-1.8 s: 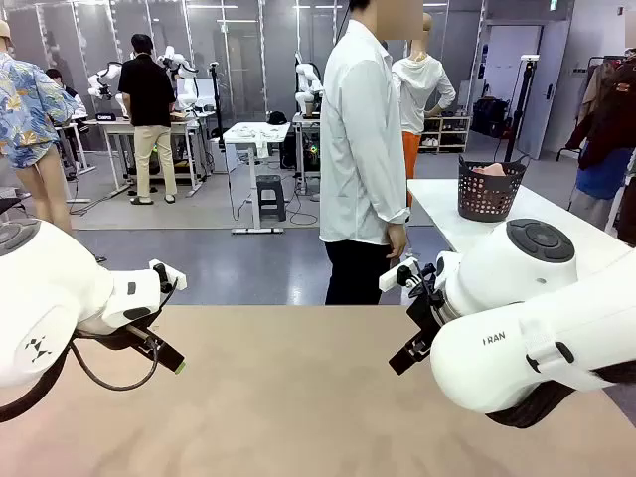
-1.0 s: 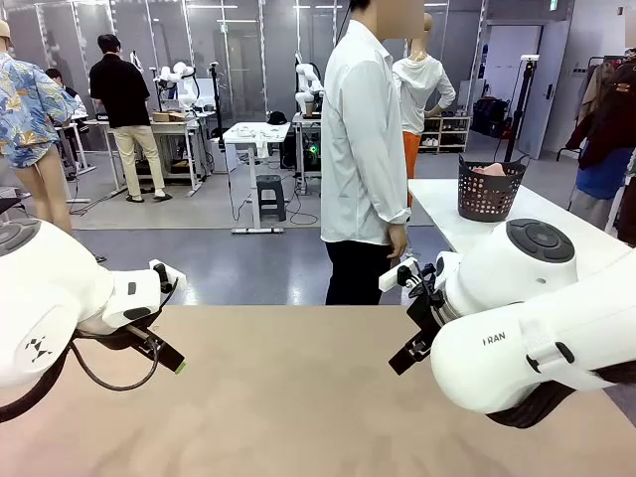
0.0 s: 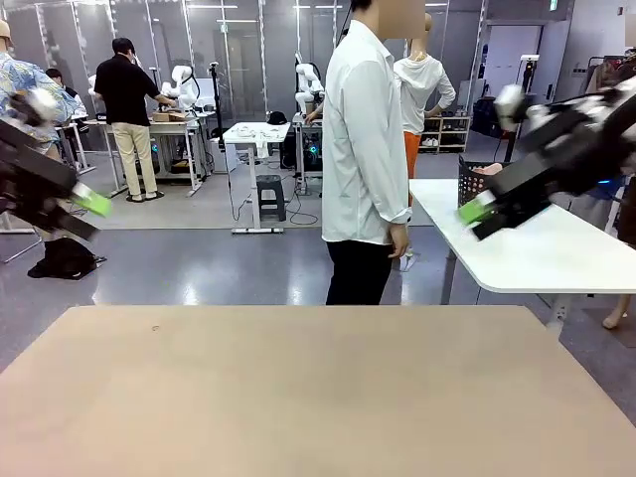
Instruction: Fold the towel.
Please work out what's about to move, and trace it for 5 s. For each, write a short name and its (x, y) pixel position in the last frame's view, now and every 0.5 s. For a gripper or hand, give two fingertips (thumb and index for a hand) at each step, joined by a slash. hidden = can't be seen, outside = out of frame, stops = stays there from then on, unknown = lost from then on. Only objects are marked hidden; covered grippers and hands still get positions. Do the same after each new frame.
black perforated basket: (490, 191) (490, 191) (490, 191) (490, 191) (490, 191) (474, 194) (419, 207) (378, 223) (387, 234) (450, 279) (467, 304)
pink towel: (489, 188) (489, 188) (489, 188) (489, 188) (489, 188) (472, 190) (416, 203) (374, 218) (383, 230) (443, 281) (460, 305)
hand on the left: (405, 249)/(394, 257) (406, 249)/(394, 257) (407, 249)/(395, 257) (425, 223)/(418, 234) (469, 188)/(471, 202) (468, 176)/(474, 193) (398, 182)/(406, 204) (345, 186)/(351, 213) (347, 178)/(348, 212) (401, 201)/(399, 247) (442, 218)/(439, 247)
hand on the right: outside outside outside outside outside (416, 181)/(420, 194) (401, 183)/(404, 196) (392, 187)/(394, 200) (406, 188)/(409, 202) (466, 225)/(476, 242) (483, 248)/(496, 268)
robot's left gripper: (109, 216)/(98, 237) outside outside stops
robot's right gripper: (476, 240)/(463, 222) (626, 249)/outside outside outside stops

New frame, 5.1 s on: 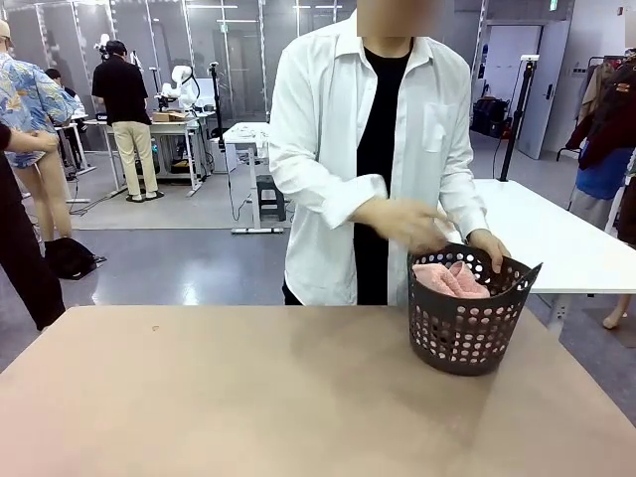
pink towel: (460, 308) (461, 316) (402, 157) (308, 309) (271, 375) (272, 379) (283, 357) (296, 344) (302, 350) (295, 267) (301, 327)
hand on the left: (449, 221)/(446, 244) (459, 292)/(462, 306) (352, 153)/(357, 176) (294, 247)/(285, 259) (294, 298)/(278, 308) (309, 306)/(292, 319) (300, 242)/(291, 258) (292, 217)/(290, 234) (261, 270)/(261, 284) (175, 174)/(201, 188) (200, 209)/(212, 223)
hand on the right: (484, 251)/(497, 272) (490, 253)/(504, 275) (491, 254)/(505, 276) (492, 254)/(508, 272) (431, 227)/(440, 242) (349, 234)/(354, 246) (323, 228)/(323, 240) (335, 205)/(328, 219) (367, 241)/(364, 256) (379, 141)/(361, 152) (376, 209)/(357, 229)

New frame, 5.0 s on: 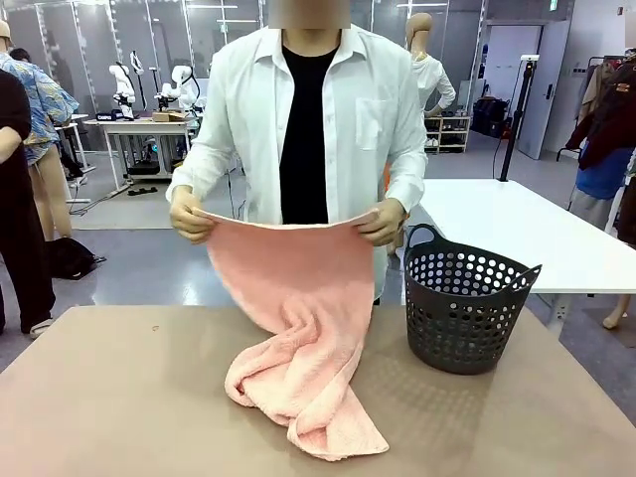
pink towel: (301, 327) (292, 309) (291, 311) (293, 310) (294, 305) (294, 302) (294, 302) (295, 299) (295, 295) stops
hand on the left: (200, 209)/(212, 223) (150, 206)/(161, 229) (132, 208)/(140, 234) (128, 205)/(134, 231) (135, 200)/(137, 225) (137, 198)/(139, 224) (136, 199)/(139, 225) (139, 193)/(142, 220) (141, 186)/(144, 212) (139, 180)/(143, 207) (137, 179)/(141, 206)
hand on the right: (376, 209)/(357, 229) (385, 198)/(372, 224) (396, 204)/(383, 229) (406, 205)/(392, 228) (418, 203)/(403, 226) (424, 204)/(409, 226) (428, 202)/(415, 224) (432, 198)/(418, 220) (433, 192)/(419, 214) (431, 186)/(417, 208) (430, 186)/(416, 208)
robot's left gripper: outside outside outside outside outside outside outside outside/(13, 113) (84, 146)/(105, 98) (158, 170)/(176, 127) (168, 188)/(185, 147)
robot's right gripper: outside outside outside outside (582, 130)/(604, 147) (525, 111)/(535, 149) (525, 110)/(537, 148) (515, 110)/(528, 150) (433, 120)/(448, 164) (398, 128)/(410, 171) (389, 142)/(398, 183)

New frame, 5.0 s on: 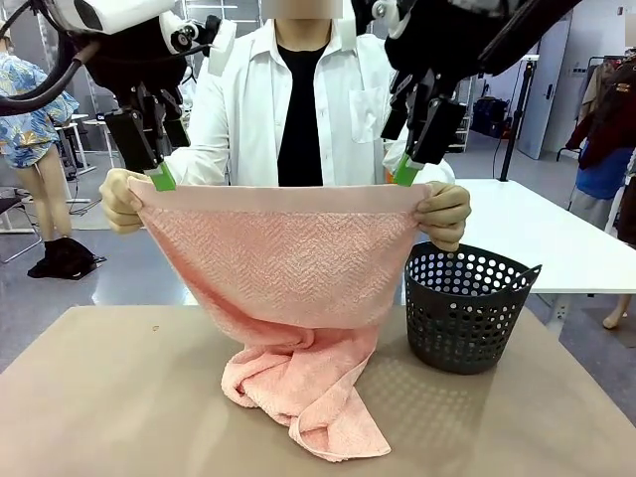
pink towel: (294, 292) (294, 292) (293, 292) (292, 292) (292, 293) (291, 294) (291, 294) (293, 292) (292, 282) (291, 257) (284, 252)
hand on the left: (137, 179)/(141, 206) (135, 179)/(139, 206) (133, 178)/(137, 205) (132, 176)/(136, 203) (132, 177)/(136, 205) (135, 181)/(139, 210) (174, 248)/(184, 263) (260, 335)/(248, 353) (265, 335)/(252, 347) (254, 294)/(246, 301) (255, 262)/(247, 271)
hand on the right: (430, 186)/(416, 208) (429, 186)/(416, 207) (426, 186)/(413, 206) (426, 186)/(413, 206) (425, 186)/(413, 206) (424, 190)/(412, 211) (384, 255)/(364, 276) (358, 320)/(351, 337) (353, 312)/(349, 333) (358, 283)/(352, 295) (383, 257)/(376, 270)
robot's left gripper: (168, 188)/(185, 147) (167, 207)/(183, 169) (181, 233)/(190, 210) (184, 232)/(189, 219) (183, 232)/(183, 231) stops
robot's right gripper: (389, 142)/(398, 183) (377, 174)/(383, 210) (374, 204)/(377, 224) (376, 218)/(378, 231) (376, 227)/(376, 228) stops

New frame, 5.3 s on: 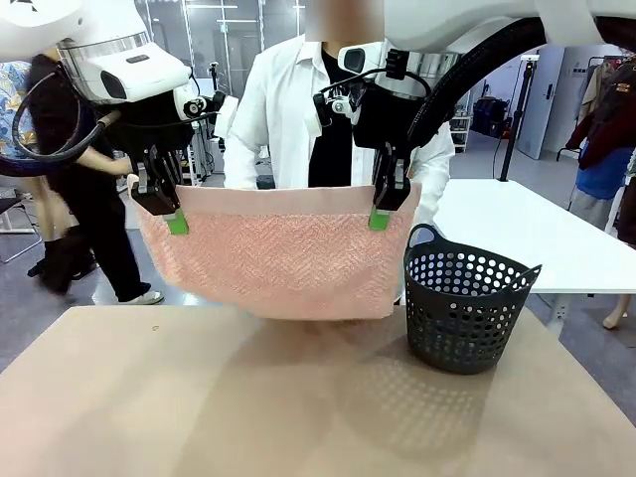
pink towel: (280, 252) (277, 263) (280, 270) (283, 276) (277, 265) (275, 267) (279, 270) (280, 274) (277, 282) stops
hand on the left: (257, 244)/(248, 255) (258, 217)/(253, 230) (254, 204)/(250, 218) (249, 190)/(247, 206) (219, 165)/(222, 179) (202, 163)/(206, 179) (195, 157)/(195, 177) (174, 159)/(171, 183) (142, 173)/(138, 202) (135, 176)/(129, 195) (135, 177)/(125, 182)
hand on the right: (400, 242)/(393, 257) (405, 228)/(396, 243) (401, 214)/(392, 229) (397, 200)/(387, 215) (357, 174)/(344, 189) (351, 168)/(336, 183) (392, 157)/(378, 171) (418, 157)/(408, 174) (415, 173)/(413, 193) (414, 176)/(413, 190) (412, 176)/(411, 182)

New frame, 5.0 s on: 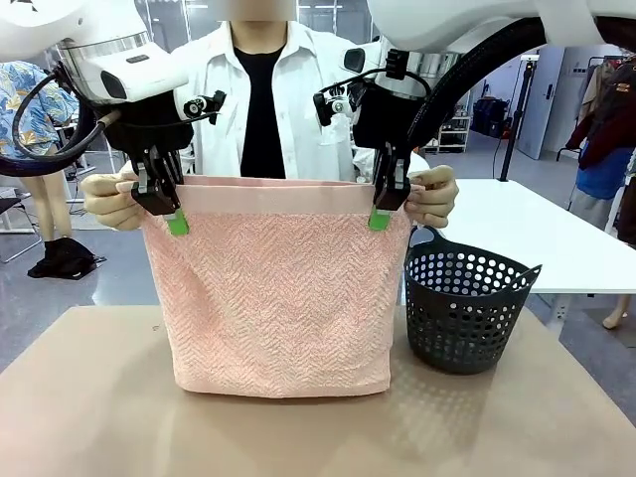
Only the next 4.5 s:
pink towel: (278, 283) (283, 280) (286, 276) (287, 271) (288, 266) (281, 267) (280, 266) (278, 272) (280, 265) (281, 257)
hand on the left: (135, 177)/(125, 182) (141, 174)/(132, 177) (144, 168)/(135, 170) (141, 156)/(134, 159) (138, 144)/(132, 148) (132, 144)/(125, 148) (132, 145)/(125, 148) (130, 155)/(123, 164) (174, 241)/(173, 258) (219, 328)/(224, 352)
hand on the right: (412, 176)/(411, 182) (420, 170)/(419, 174) (425, 162)/(425, 164) (427, 151)/(428, 152) (429, 140)/(431, 140) (423, 142)/(423, 142) (422, 143)/(422, 143) (416, 155)/(415, 161) (388, 242)/(384, 255) (359, 329)/(353, 350)
robot's left gripper: (181, 237)/(186, 225) (175, 232)/(190, 200) (173, 171)/(186, 137) (182, 170)/(194, 136) (194, 193)/(204, 163) (200, 199)/(206, 179) (204, 195)/(205, 192) stops
robot's right gripper: (375, 223)/(377, 234) (380, 205)/(383, 228) (387, 142)/(389, 176) (388, 138)/(391, 170) (375, 162)/(377, 189) (370, 194)/(370, 197) (370, 194)/(371, 202) stops

